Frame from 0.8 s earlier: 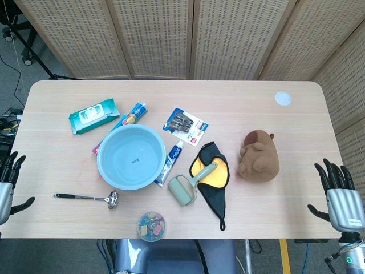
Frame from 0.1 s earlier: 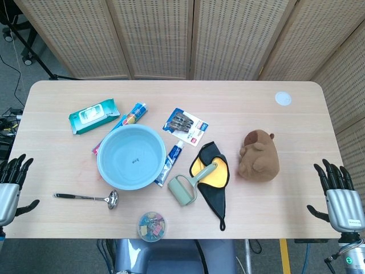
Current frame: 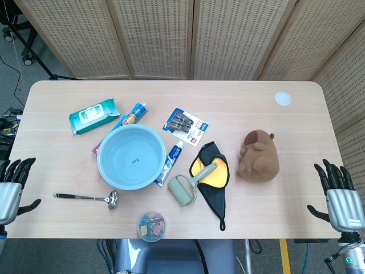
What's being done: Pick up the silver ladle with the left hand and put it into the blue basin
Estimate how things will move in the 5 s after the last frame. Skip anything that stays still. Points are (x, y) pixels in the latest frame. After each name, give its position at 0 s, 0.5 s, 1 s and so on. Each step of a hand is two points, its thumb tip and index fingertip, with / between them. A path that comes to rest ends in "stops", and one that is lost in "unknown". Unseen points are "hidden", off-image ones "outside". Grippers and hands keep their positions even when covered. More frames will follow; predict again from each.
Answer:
silver ladle with black handle: (88, 198) (88, 198) (88, 198) (88, 198) (88, 198) (88, 198) (89, 198) (84, 193) (78, 176) (88, 150) (111, 133)
left robot hand: (40, 200)/(35, 159) (55, 209)/(55, 169) (61, 204)/(63, 179) (66, 201)/(69, 187) (69, 201)/(71, 190) (70, 200)/(71, 193) (69, 198)/(70, 194) (63, 193)/(64, 189) (55, 173)/(57, 169) (63, 143)/(65, 139) (88, 125)/(90, 120)

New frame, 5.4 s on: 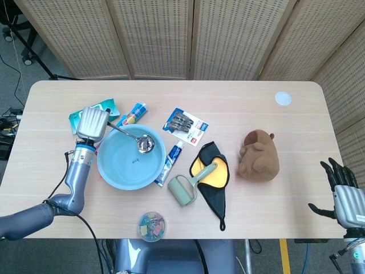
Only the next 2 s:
silver ladle with black handle: (125, 133) (129, 135) (132, 139) (135, 148) (129, 149)
left robot hand: (107, 124)/(109, 119) (116, 126)/(118, 122) (121, 131)/(123, 127) (123, 137)/(126, 133) (112, 136)/(115, 132)

